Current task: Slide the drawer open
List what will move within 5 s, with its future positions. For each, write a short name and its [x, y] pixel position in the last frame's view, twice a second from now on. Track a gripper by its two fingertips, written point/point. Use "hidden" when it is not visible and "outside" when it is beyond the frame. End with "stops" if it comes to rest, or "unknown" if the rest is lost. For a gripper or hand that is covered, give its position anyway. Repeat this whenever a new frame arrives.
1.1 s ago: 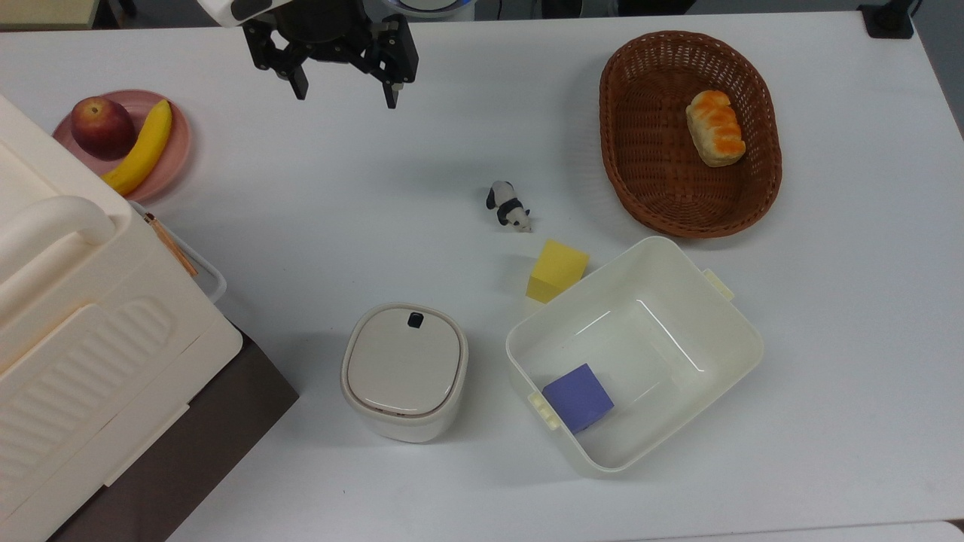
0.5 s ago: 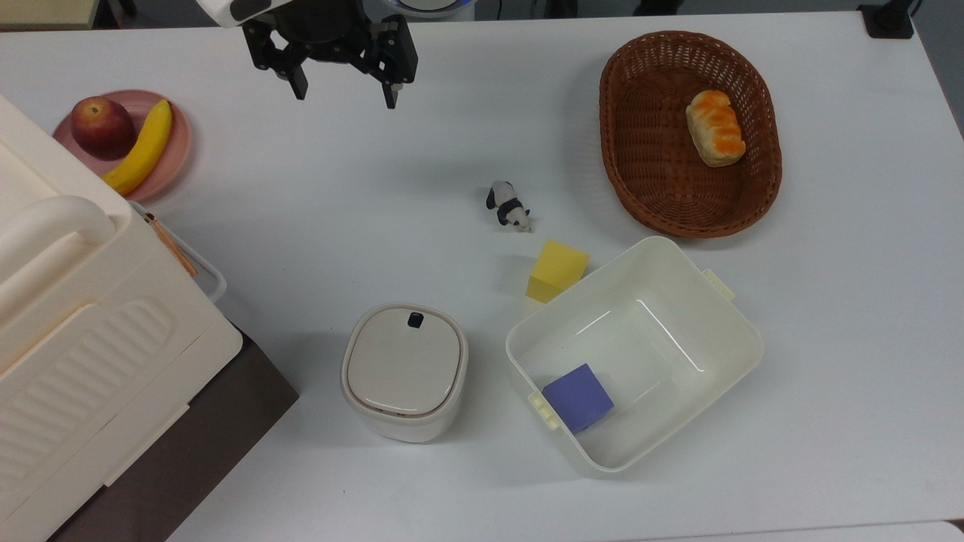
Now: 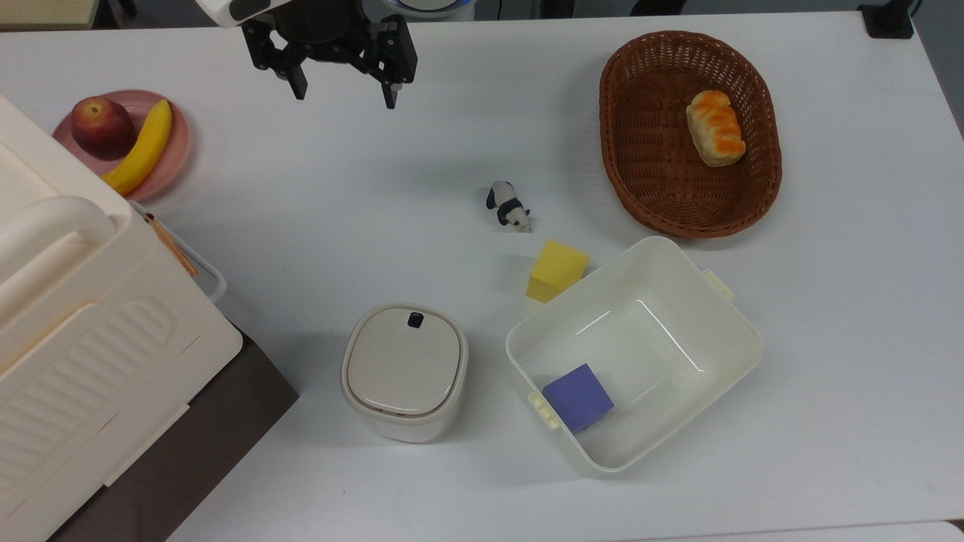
brown wooden drawer with white handle: [99, 309] [99, 309] [99, 309] [99, 309] [99, 309] [99, 309] [99, 309] [100, 308] [105, 303] [133, 279] [163, 253]
gripper: [305, 94]/[387, 101] [305, 94]/[387, 102] [309, 96]/[391, 103] [313, 103]/[394, 109] [319, 122]/[380, 126] [224, 147]/[297, 148] [192, 248]/[261, 246] [194, 278]/[259, 271] [210, 283]/[262, 271] [242, 266]/[289, 252] [279, 231]/[324, 216]

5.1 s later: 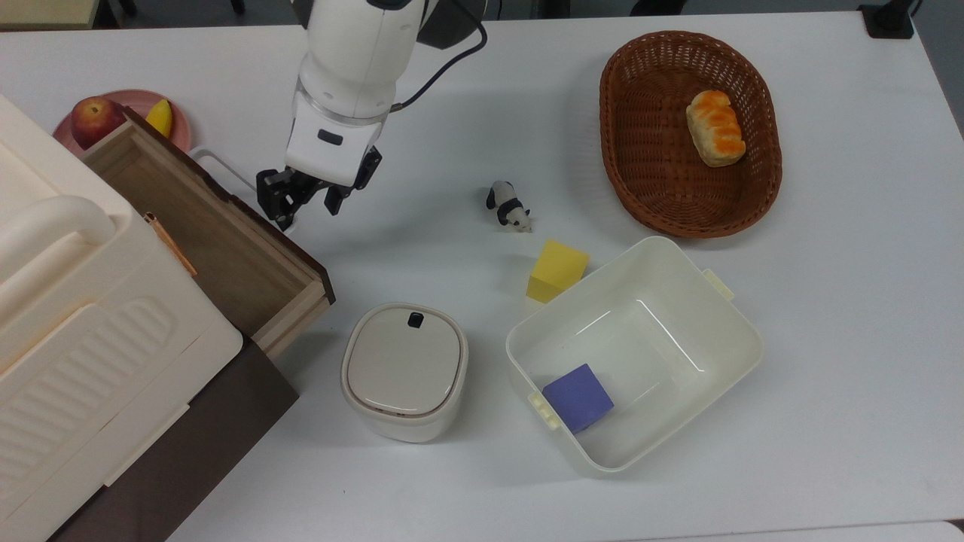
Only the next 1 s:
gripper: [284, 228]/[328, 212] [290, 216]/[336, 200] [274, 180]/[337, 167]

